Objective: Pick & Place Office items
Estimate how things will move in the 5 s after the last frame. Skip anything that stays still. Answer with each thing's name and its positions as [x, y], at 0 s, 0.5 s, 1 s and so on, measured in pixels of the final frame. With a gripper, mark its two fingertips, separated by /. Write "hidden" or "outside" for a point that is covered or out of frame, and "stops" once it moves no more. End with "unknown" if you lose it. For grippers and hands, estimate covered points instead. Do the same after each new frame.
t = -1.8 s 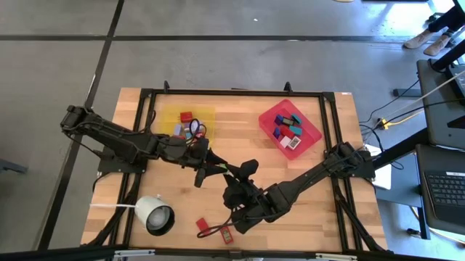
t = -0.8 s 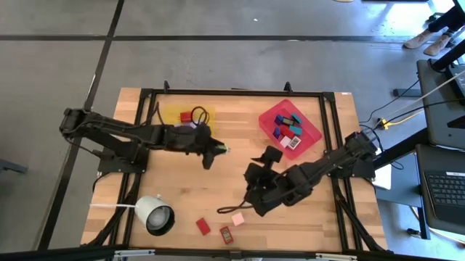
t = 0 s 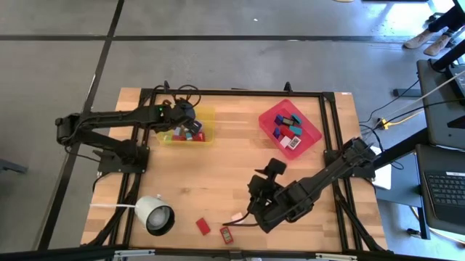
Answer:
small light green eraser: [177, 132] hidden hidden hidden [167, 138] hidden hidden hidden hidden [167, 138] [167, 138]
pale pink block: [238, 219] [238, 219] [238, 219] [238, 219] [238, 219] hidden hidden hidden hidden [234, 197] [232, 198]
robot's left gripper: [187, 113]/[192, 116] [183, 118]/[188, 121] [181, 123]/[186, 126] [182, 123]/[188, 128] [192, 130]/[198, 136] [203, 139]/[207, 146] [205, 144]/[208, 151] [206, 148]/[210, 156] [216, 151]/[218, 159] [212, 185]/[206, 195] [211, 189]/[206, 200]
robot's right gripper: [249, 184]/[256, 170] [246, 186]/[252, 173] [242, 189]/[249, 175] [241, 192]/[248, 178] [243, 210]/[247, 196] [238, 229]/[238, 215] [235, 227]/[234, 213] [237, 226]/[235, 213] [238, 218]/[238, 208] [229, 201]/[233, 190] [216, 205]/[221, 192]

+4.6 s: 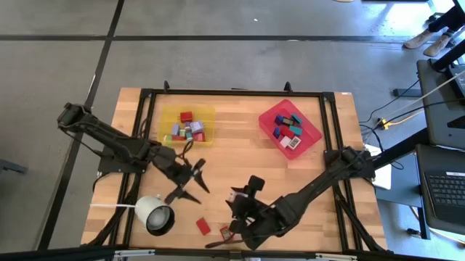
pale pink block: [234, 197] [231, 198] [228, 199] [226, 195] [224, 191] [223, 189] hidden hidden hidden hidden [223, 167]
robot's left gripper: [210, 192]/[202, 202] [211, 188]/[207, 199] [212, 185]/[209, 195] [214, 176]/[213, 186] [217, 179]/[215, 191] [221, 174]/[221, 185] [222, 174]/[225, 180] [224, 170]/[227, 175] stops
robot's right gripper: [227, 199]/[232, 188] [215, 209]/[219, 196] [220, 204]/[221, 191] [219, 200]/[221, 188] [218, 198]/[219, 186] [214, 192]/[215, 179] [214, 181]/[216, 169] [216, 183]/[217, 171] [216, 180]/[218, 168] [215, 185]/[217, 170] [228, 185]/[230, 166]

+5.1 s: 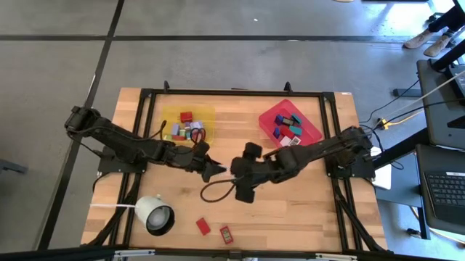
pale pink block: [223, 167] [202, 135] hidden hidden [175, 125] stops
plain red box: [203, 226] [203, 226] [203, 226] [203, 226] [203, 226] [203, 226] [203, 226] [204, 226] [204, 226] [206, 224] [213, 201]
robot's left gripper: [224, 167]/[226, 169] [202, 129]/[206, 132] [177, 126]/[183, 129] [180, 122]/[188, 127] [202, 143]/[206, 151] [198, 182]/[197, 193] [205, 196]/[202, 208] [207, 222]/[199, 233] [207, 221]/[199, 231] [208, 220]/[201, 226] [215, 201]/[212, 208]
robot's right gripper: [232, 183]/[236, 165] [245, 188]/[250, 170] [245, 188]/[250, 170] [245, 187]/[250, 169] [247, 194]/[253, 176] [240, 206]/[245, 188] [235, 205]/[241, 188] stops

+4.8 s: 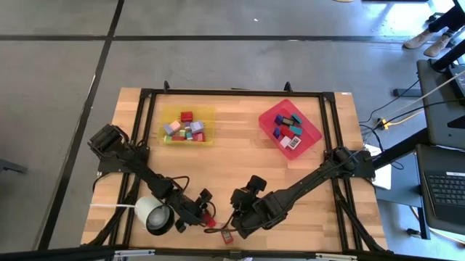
plain red box: [209, 220] [219, 173] [221, 168] [223, 164] [223, 161] [229, 154] [237, 146] hidden hidden hidden hidden
robot's left gripper: [210, 216]/[205, 222] [217, 169]/[218, 176] [217, 159]/[220, 167] [219, 159]/[223, 168] [219, 154]/[223, 162] [220, 156]/[224, 167] [210, 146]/[217, 157] [208, 148]/[215, 158] [207, 154]/[214, 164] stops
robot's right gripper: [234, 205]/[242, 189] [232, 191]/[242, 177] [228, 169]/[240, 157] [217, 168]/[227, 155] [220, 163]/[225, 157] [222, 162]/[224, 159] [248, 137]/[251, 135] [270, 118]/[273, 117] [285, 124]/[288, 122] [281, 127]/[284, 125] [279, 131]/[285, 126]

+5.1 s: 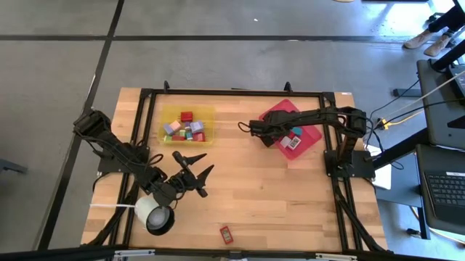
red box with label: [227, 235] [227, 235] [227, 235] [227, 235] [227, 235] [227, 235] [227, 234] [236, 209] [240, 186] [237, 178] [239, 182]
robot's left gripper: [207, 154]/[214, 164] [209, 158]/[216, 169] [216, 202]/[212, 214] [223, 207]/[217, 219] [226, 231]/[217, 240] [230, 228]/[220, 236] [229, 227]/[222, 233] [238, 208]/[234, 215] [235, 165]/[236, 173] [229, 175]/[231, 182] [233, 176]/[236, 184]
robot's right gripper: [279, 131]/[286, 126] [271, 135]/[280, 128] [259, 167]/[266, 158] [254, 181]/[261, 172] [254, 182]/[261, 172] [254, 182]/[261, 172] [254, 181]/[261, 171] [253, 184]/[261, 175] [244, 188]/[252, 180] [240, 185]/[248, 177] [233, 191]/[239, 181]

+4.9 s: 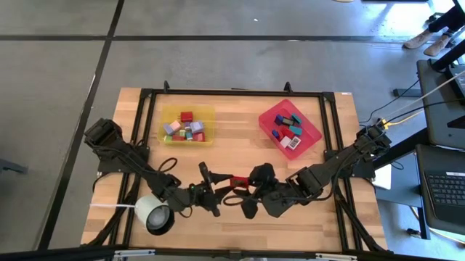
red box with label: [239, 182] [238, 183] [239, 178] [271, 143] hidden hidden hidden hidden [296, 149] stops
robot's left gripper: [233, 176]/[235, 184] [233, 176]/[235, 184] [229, 170]/[233, 181] [214, 151]/[221, 159] [218, 141]/[224, 148] [231, 154]/[234, 164] [233, 159]/[235, 170] [230, 157]/[233, 168] [209, 149]/[211, 161] [196, 145]/[197, 157] [177, 137]/[176, 149]
robot's right gripper: [234, 190]/[240, 181] [235, 188]/[238, 184] [235, 185]/[237, 183] [268, 149]/[270, 147] [292, 127]/[295, 126] [295, 138]/[298, 137] [295, 140]/[297, 139] [290, 141]/[298, 139] [282, 138]/[290, 132] [272, 131]/[277, 122] [276, 142]/[278, 132]

